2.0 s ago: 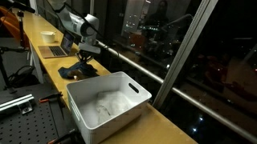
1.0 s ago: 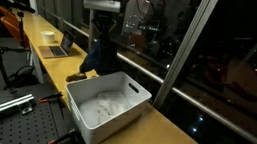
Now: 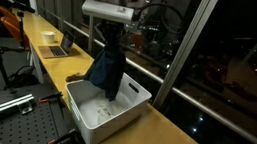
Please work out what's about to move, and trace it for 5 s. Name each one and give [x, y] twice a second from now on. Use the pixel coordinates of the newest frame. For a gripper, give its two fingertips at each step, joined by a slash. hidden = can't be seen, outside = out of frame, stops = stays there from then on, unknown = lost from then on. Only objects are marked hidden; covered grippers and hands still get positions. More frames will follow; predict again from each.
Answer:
dark blue cloth: [108, 70] [111, 73] [114, 76] [120, 63] [122, 68] [118, 76] [114, 85] [110, 95] [109, 98] stops
gripper: [113, 49]/[111, 49] [110, 68]/[108, 68] [119, 55]/[117, 55] [128, 37]/[126, 37] [130, 43]/[128, 43] [125, 55]/[124, 55] [118, 62]/[116, 61] [123, 63]/[111, 60] [113, 59]/[98, 56] [103, 66]/[89, 64] [99, 70]/[85, 68]

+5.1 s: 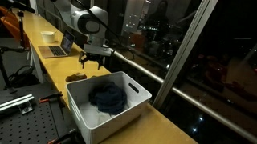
brown plush animal: [76, 80] [76, 80] [75, 84] [75, 87] hidden hidden hidden hidden hidden hidden hidden
gripper: [98, 70]/[84, 68] [87, 71]/[73, 70] [81, 82]/[67, 81] [82, 85]/[72, 84] [82, 85]/[81, 85] [84, 84]/[83, 84] [90, 78]/[81, 78] [94, 76]/[81, 76] [95, 78]/[82, 78] [94, 85]/[81, 84] [95, 85]/[87, 85]

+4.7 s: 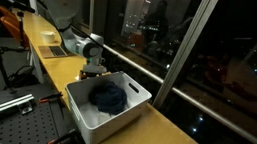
brown plush animal: hidden [88, 81] [89, 80] [98, 65] [107, 56] [101, 86] [94, 111] stops
gripper: [95, 85]/[84, 85] [94, 84]/[90, 84] [95, 82]/[95, 82] [102, 63]/[101, 63] [117, 45]/[115, 46] [121, 55]/[111, 55] [116, 49]/[98, 50] [100, 59]/[85, 60] [95, 73]/[82, 73] [93, 76]/[82, 76] [92, 81]/[84, 80]

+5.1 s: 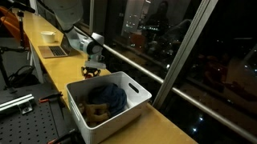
red and green plush toy: [91, 78] [98, 75] [107, 69] [114, 68] [115, 73] [107, 92] [93, 98] stops
gripper: [92, 81]/[86, 80] [97, 75]/[94, 75] [107, 66]/[104, 66] [115, 66]/[111, 65] [116, 67]/[111, 67] [120, 65]/[106, 64] [119, 64]/[103, 63] [116, 69]/[100, 67] stops

